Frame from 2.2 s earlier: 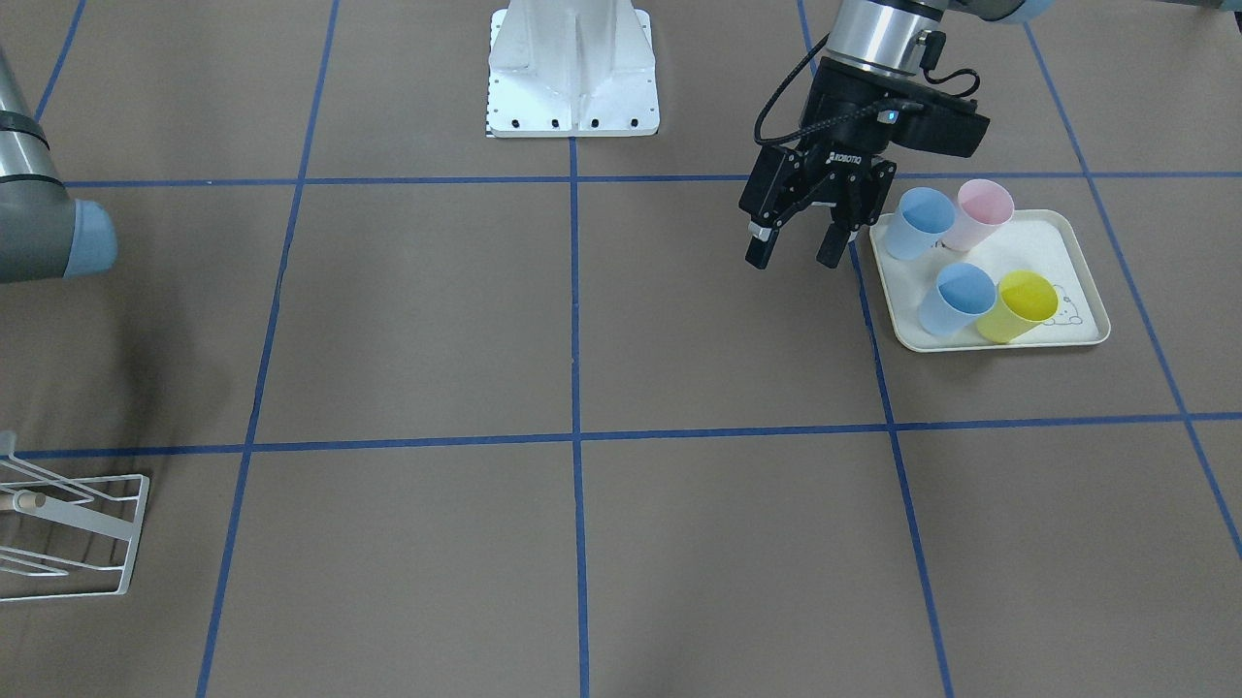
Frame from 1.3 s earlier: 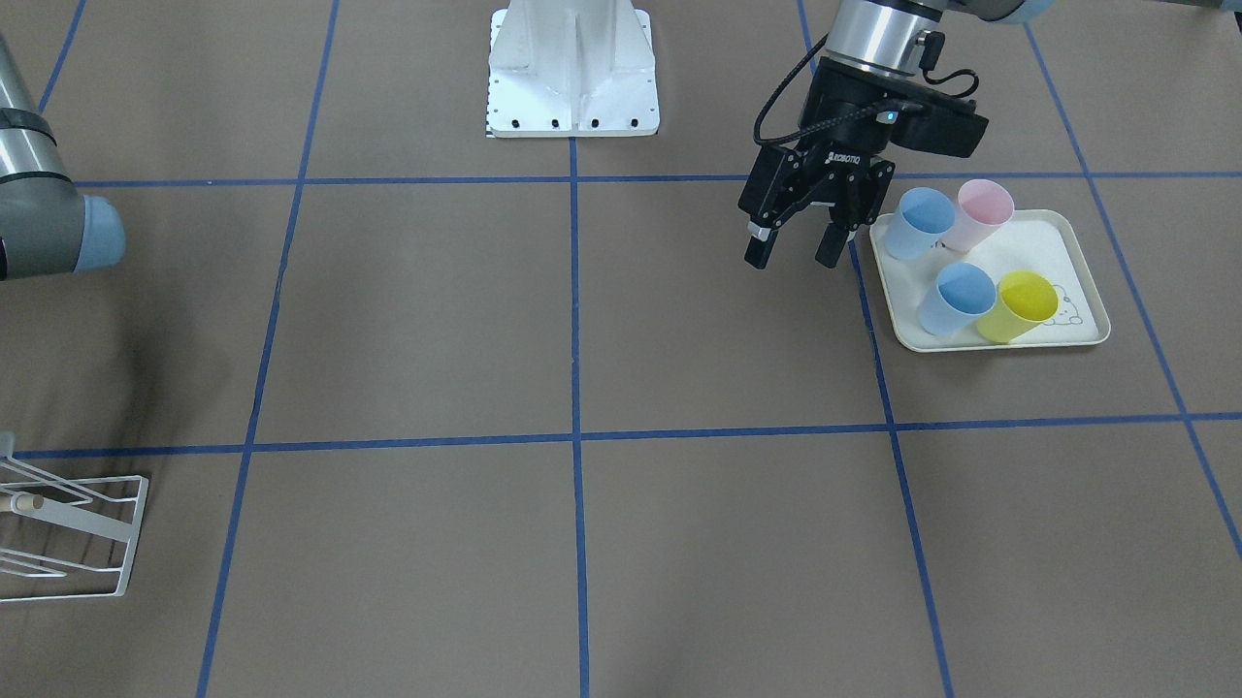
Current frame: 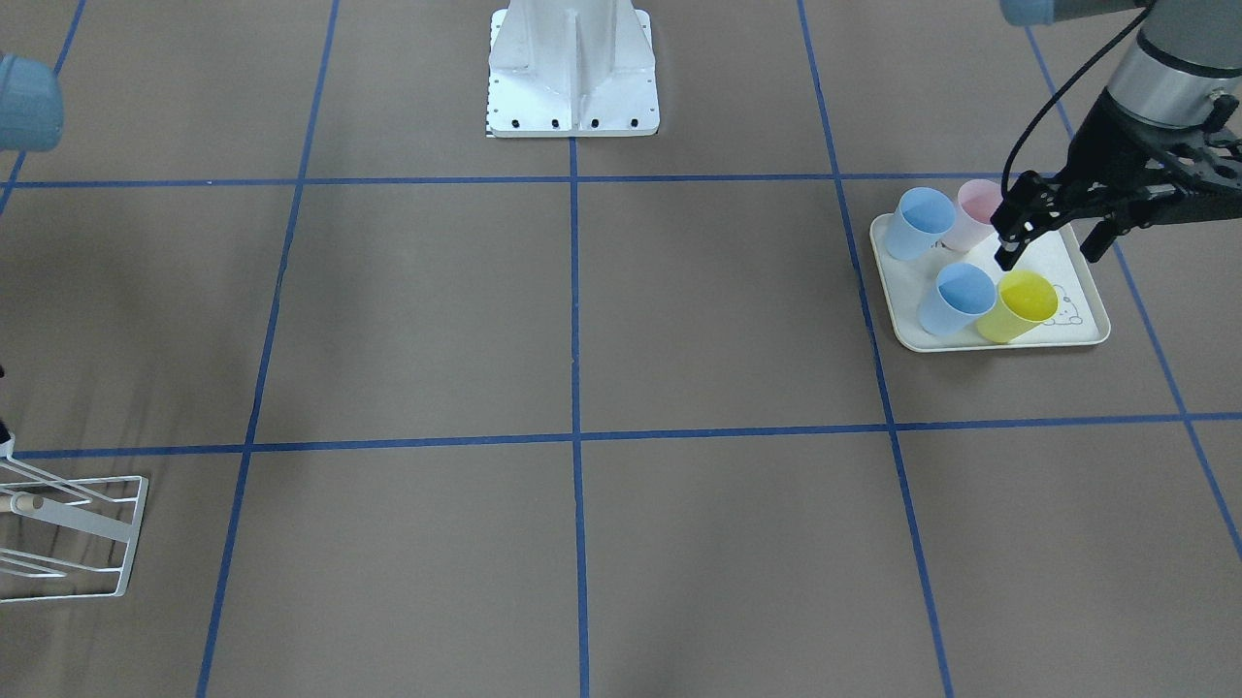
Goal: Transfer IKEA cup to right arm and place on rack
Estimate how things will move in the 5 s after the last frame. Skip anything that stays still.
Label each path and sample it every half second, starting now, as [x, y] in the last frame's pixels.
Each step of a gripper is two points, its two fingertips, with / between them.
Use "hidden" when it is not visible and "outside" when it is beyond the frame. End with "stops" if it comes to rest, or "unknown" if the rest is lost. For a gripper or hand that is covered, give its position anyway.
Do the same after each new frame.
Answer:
yellow cup: [1017, 306] [1017, 306] [1017, 306] [1017, 306] [1033, 308] [1078, 314] [1124, 319] [1059, 363] [940, 349] [808, 309] [676, 269]
robot's left gripper: [1082, 260]/[1002, 266] [1133, 281]/[1060, 285] [1124, 306]/[1064, 314] [1082, 296]/[1025, 304] [1052, 298]/[1032, 300] [1065, 288]/[1064, 288] [1148, 297]/[1146, 297] [1118, 350]/[1117, 351] [919, 360]/[918, 361] [751, 328]/[751, 329] [635, 246]/[635, 246]
robot's right gripper: outside [174, 373]/[114, 379] [259, 352]/[201, 360] [265, 350]/[207, 358] [267, 349]/[209, 358] [285, 345]/[226, 354] [311, 336]/[252, 347] [359, 310]/[310, 325] [399, 283]/[356, 300] [485, 239]/[444, 259] [525, 212]/[488, 237]

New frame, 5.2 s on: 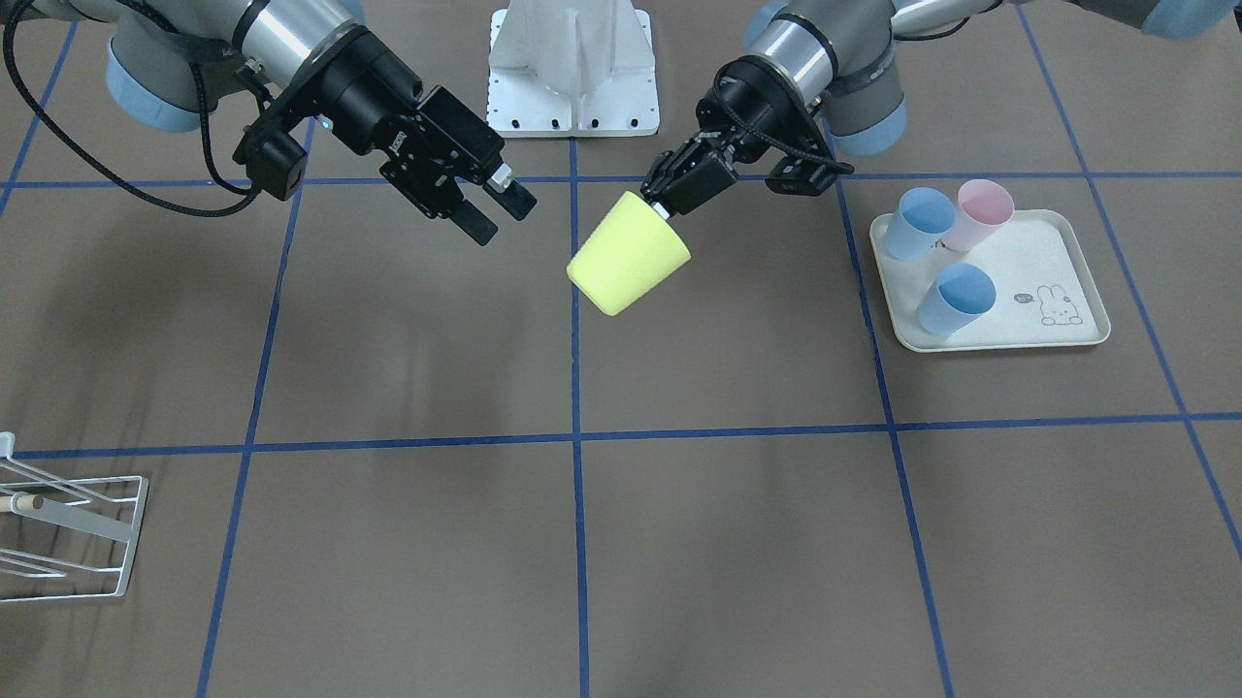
yellow cup: [627, 254] [576, 217] [547, 197] [535, 191] [510, 204] [336, 299] [124, 414] hidden hidden hidden hidden
robot's left gripper: [600, 218]/[601, 218] [566, 196]/[567, 196] [539, 184]/[540, 184] [528, 179]/[530, 179] [530, 172]/[559, 176] [542, 183]/[565, 177] [574, 233]/[554, 217] [647, 272]/[596, 267] [712, 277]/[651, 281] stops
robot's right gripper: [530, 209]/[495, 235] [532, 209]/[498, 234] [533, 210]/[499, 235] [536, 217]/[508, 237] [518, 231]/[494, 248] [367, 302]/[351, 317] [90, 427]/[51, 431] outside outside outside outside

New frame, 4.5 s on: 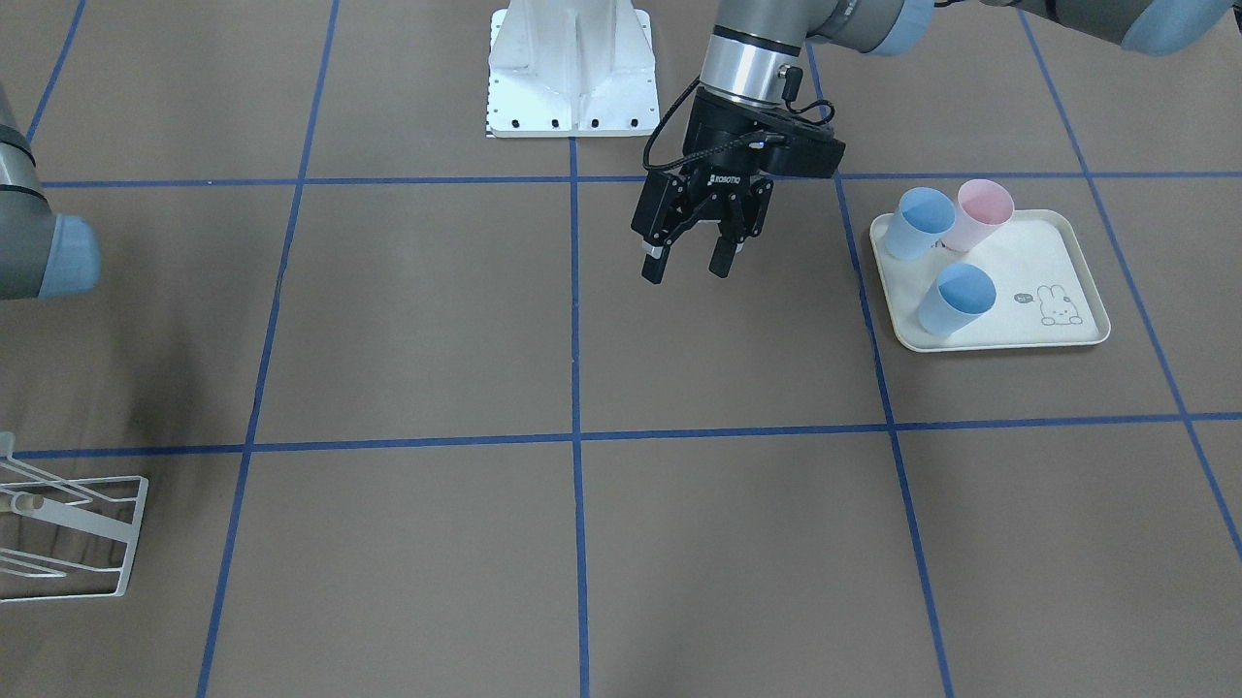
yellow cup: hidden hidden [4, 563] [15, 569] stops
robot's left gripper: [715, 276]/[654, 281] [716, 276]/[655, 282] [722, 278]/[663, 285] [722, 279]/[663, 286] [726, 277]/[666, 284] [838, 270]/[770, 281] [982, 250]/[909, 259] [1050, 205]/[984, 210] [1060, 197]/[998, 207] [1053, 201]/[992, 211] [1034, 201]/[977, 210]
robot's right gripper: outside outside outside outside outside [3, 477]/outside [126, 336]/[37, 347] [263, 280]/[200, 296] [286, 274]/[224, 291] stops

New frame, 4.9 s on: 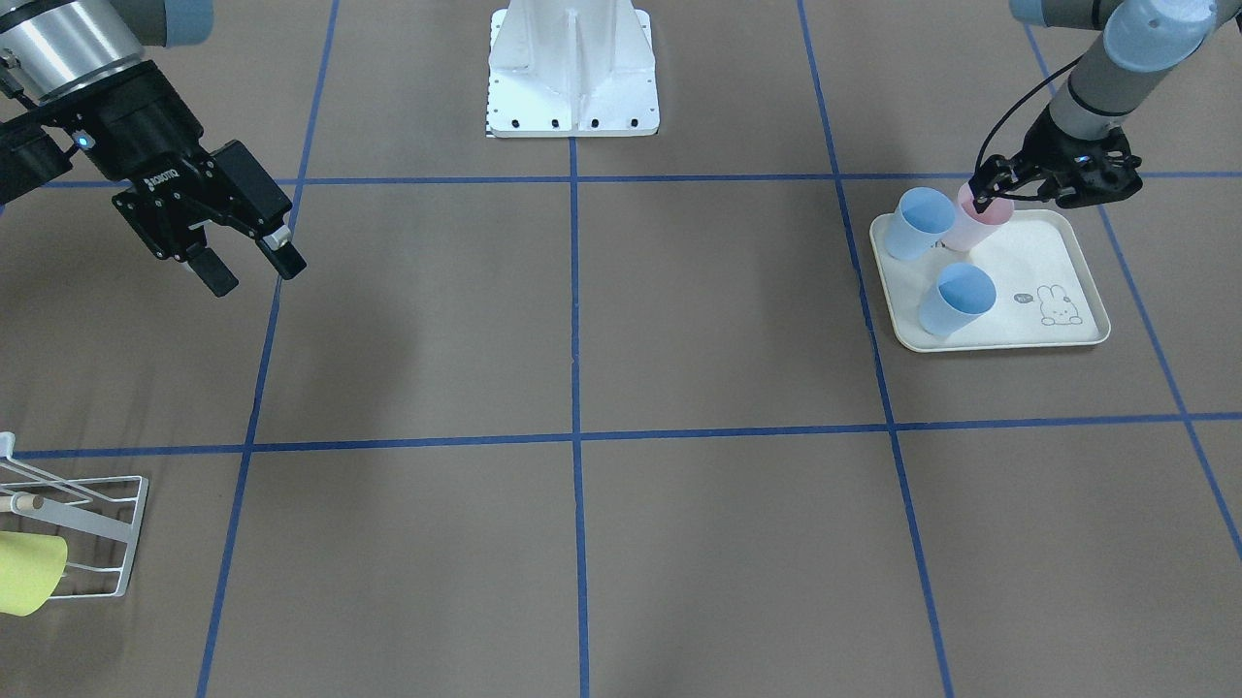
pink cup: [976, 213] [976, 213] [997, 208] [1036, 222] [1037, 259] [936, 301] [836, 342] [741, 305] [647, 252] [574, 212] [549, 204]
robot's left gripper: [1037, 199]/[978, 209] [1007, 207]/[982, 211] [986, 190]/[984, 191] [1059, 202]/[1057, 203] [1112, 247]/[1110, 248] [1045, 298]/[1043, 300] [868, 329]/[867, 329] [697, 288]/[697, 288] [577, 206]/[577, 206] [574, 201]/[575, 201] [541, 198]/[542, 198]
robot's right gripper: [295, 273]/[233, 290] [295, 273]/[232, 290] [296, 272]/[233, 289] [304, 270]/[241, 287] [316, 265]/[253, 285] [326, 263]/[266, 282] [334, 272]/[287, 297] [338, 238]/[315, 269] [386, 181]/[383, 219] [415, 155]/[424, 197] [437, 154]/[446, 195]

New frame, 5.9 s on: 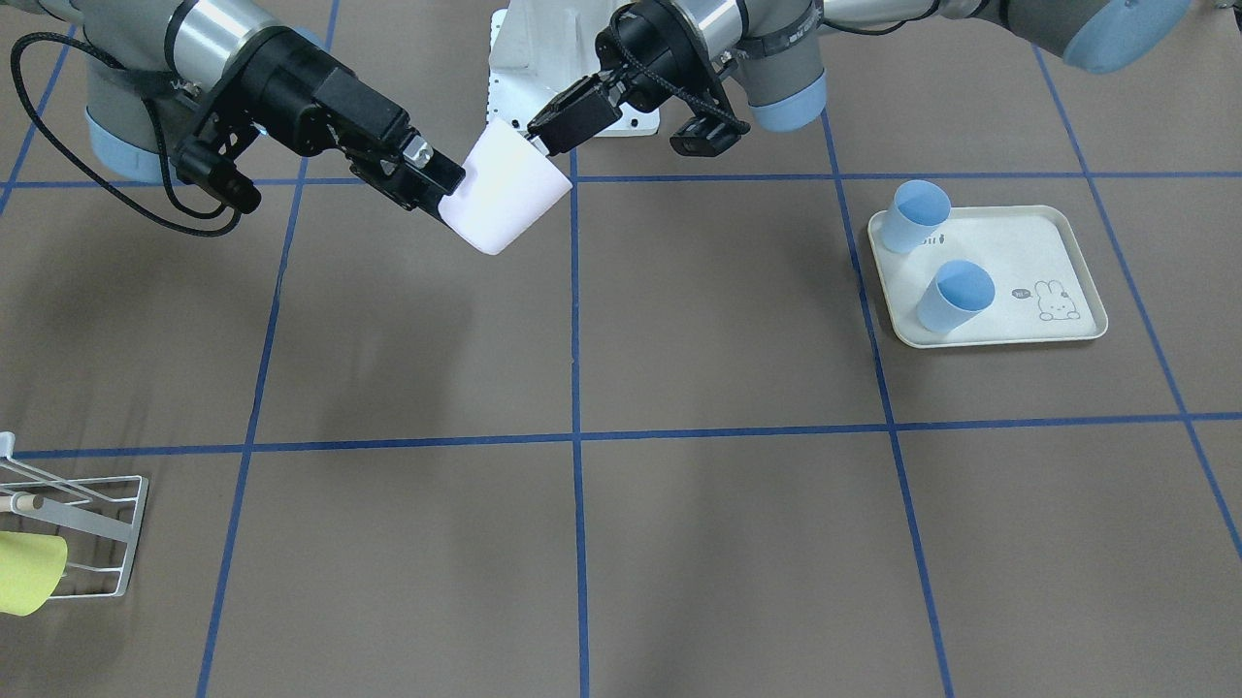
pink cup: [505, 188] [494, 179] [488, 178] [482, 177] [438, 212] [291, 315] [146, 415] hidden hidden hidden hidden
robot's left gripper: [502, 173]/[503, 173] [489, 166]/[490, 166] [475, 164]/[476, 164] [476, 166]/[483, 167] [487, 160]/[505, 161] [495, 168]/[501, 155] [532, 209]/[504, 180] [640, 257]/[585, 241] [821, 285]/[757, 286] [873, 288]/[808, 291] [879, 288]/[814, 292]
robot's right gripper: [459, 183]/[463, 219] [465, 185]/[468, 220] [468, 187]/[470, 220] [474, 199]/[475, 223] [458, 210]/[459, 236] [305, 328]/[309, 353] [21, 488]/outside outside outside outside outside

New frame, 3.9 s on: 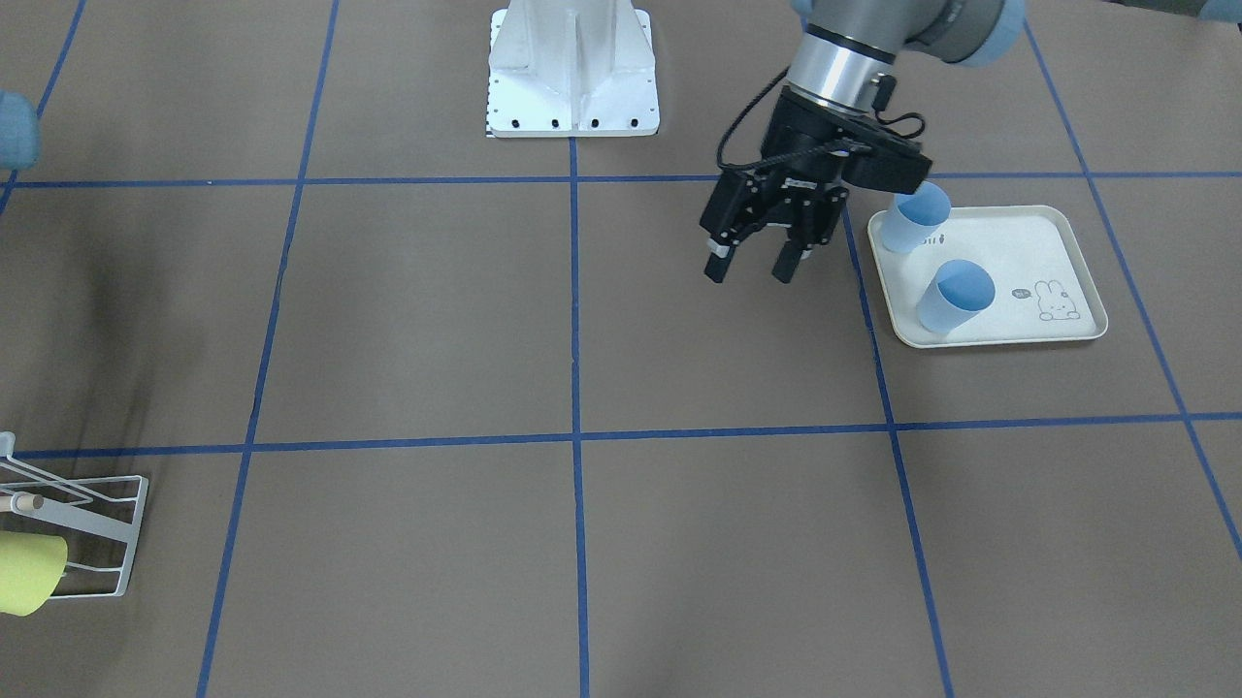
robot's left gripper: [800, 283]/[737, 283] [871, 288]/[805, 291] [879, 288]/[813, 292] [880, 288]/[815, 293] [881, 289]/[816, 294] [884, 289]/[819, 295] [987, 296]/[910, 303] [1083, 275]/[1004, 278] [1067, 314]/[1002, 324] [1044, 300]/[986, 310] [1021, 272]/[962, 278]
robot's right gripper: outside outside outside outside outside outside outside [54, 372]/outside [209, 349]/[142, 361] [242, 341]/[177, 354] [248, 340]/[183, 353]

